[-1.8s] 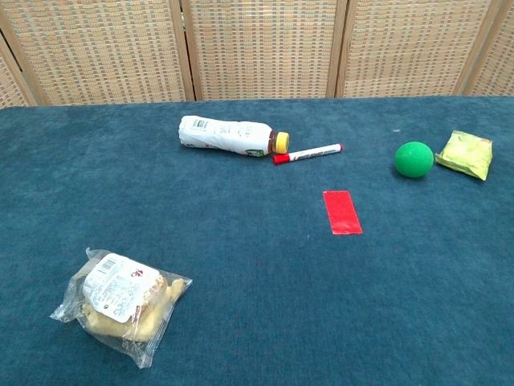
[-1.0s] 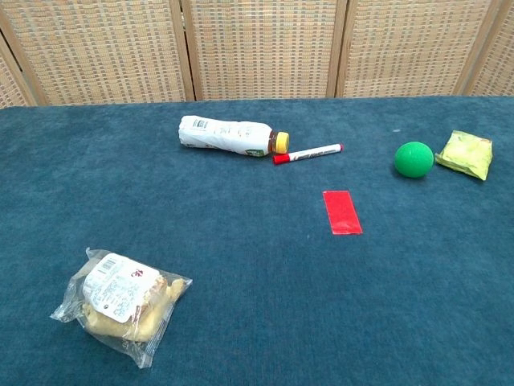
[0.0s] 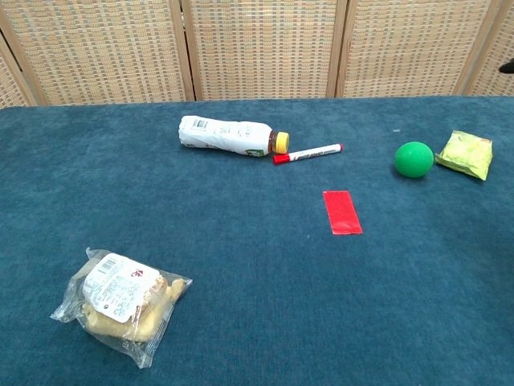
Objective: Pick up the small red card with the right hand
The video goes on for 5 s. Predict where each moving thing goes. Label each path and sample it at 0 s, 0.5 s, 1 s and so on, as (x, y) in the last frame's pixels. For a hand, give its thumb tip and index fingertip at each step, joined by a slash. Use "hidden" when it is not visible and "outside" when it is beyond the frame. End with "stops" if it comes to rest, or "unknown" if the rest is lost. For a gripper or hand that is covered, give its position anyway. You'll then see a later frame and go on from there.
right robot hand: outside (395, 198)/(373, 101) (377, 218)/(356, 128) (361, 230)/(342, 147) (352, 234)/(334, 154) (348, 236)/(331, 160) (345, 237)/(330, 162) (341, 201)/(329, 138) (348, 214)/(333, 139) (347, 226)/(332, 149) (344, 233)/(329, 158)

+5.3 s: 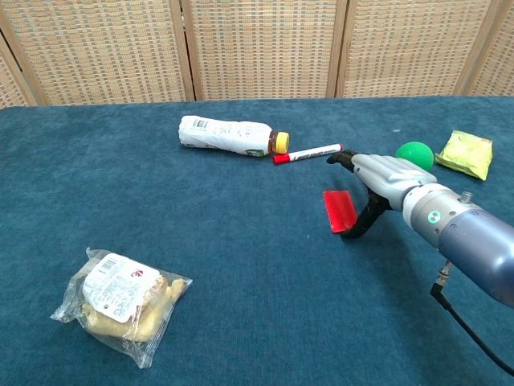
small red card: (342, 211) (340, 207) (341, 207) (341, 209) (341, 211) (341, 210) (341, 210) (341, 210) (340, 208) (340, 204) (341, 196)
right robot hand: (342, 234)/(328, 161) (344, 221)/(332, 174) (350, 225)/(343, 202) (349, 230)/(346, 213) (343, 236)/(340, 218) (341, 233)/(342, 220) (341, 231)/(343, 223) (340, 229)/(342, 223) (338, 221)/(340, 215) (337, 209)/(338, 202) (336, 191)/(336, 185)

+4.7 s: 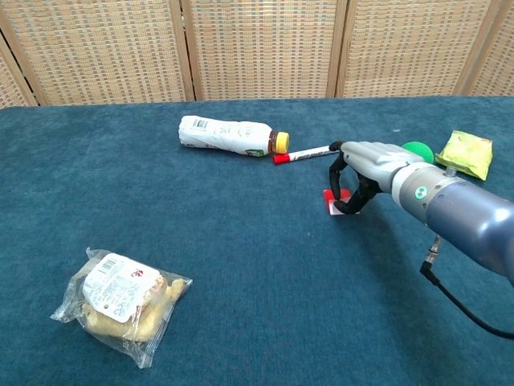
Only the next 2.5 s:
small red card: (341, 203) (341, 192) (338, 183) (334, 155) (371, 136) (401, 121)
right robot hand: (337, 203)/(337, 197) (335, 183)/(336, 177) (331, 169)/(331, 164) (327, 136)/(326, 130) (375, 114)/(376, 107) (413, 96)/(416, 88)

